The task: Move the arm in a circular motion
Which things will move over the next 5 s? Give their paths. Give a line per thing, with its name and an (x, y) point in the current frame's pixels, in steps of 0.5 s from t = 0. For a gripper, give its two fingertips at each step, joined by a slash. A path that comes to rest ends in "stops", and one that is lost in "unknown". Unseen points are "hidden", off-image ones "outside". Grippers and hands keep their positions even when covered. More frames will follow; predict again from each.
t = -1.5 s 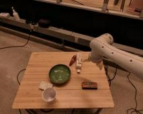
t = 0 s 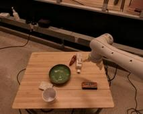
robot's right gripper: (100, 70)/(85, 63) (100, 70)/(85, 63) (100, 77)/(85, 69) (91, 76)/(74, 70) (78, 63)/(63, 59) (90, 64)/(80, 56) (107, 73)/(96, 64) (114, 80)/(99, 72) (106, 80)/(89, 77) (95, 75)/(79, 73) (95, 68)/(80, 67)

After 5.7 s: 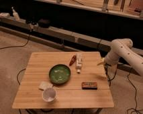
robot's right gripper: (114, 73)/(99, 67) (105, 77)/(89, 73) (88, 77)/(71, 77) (86, 66)/(71, 67) (102, 64)/(88, 62) (114, 72)/(98, 68) (96, 77)/(79, 77) (72, 72)/(55, 77) (88, 67)/(74, 67) (108, 73)/(94, 70) (105, 78)/(89, 76)

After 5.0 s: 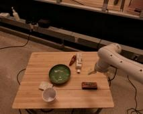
robot's right gripper: (105, 78)/(89, 76) (90, 87)/(72, 89) (90, 86)/(72, 88) (90, 81)/(74, 84) (97, 78)/(81, 79) (105, 80)/(89, 80) (111, 88)/(93, 86) (102, 91)/(84, 91) (87, 86)/(70, 89) (83, 77)/(66, 81) (97, 76)/(81, 77)

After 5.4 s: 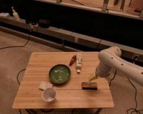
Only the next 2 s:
robot's right gripper: (108, 84)/(91, 82) (105, 92)/(87, 91) (86, 90)/(68, 94) (79, 78)/(62, 82) (84, 67)/(69, 71)

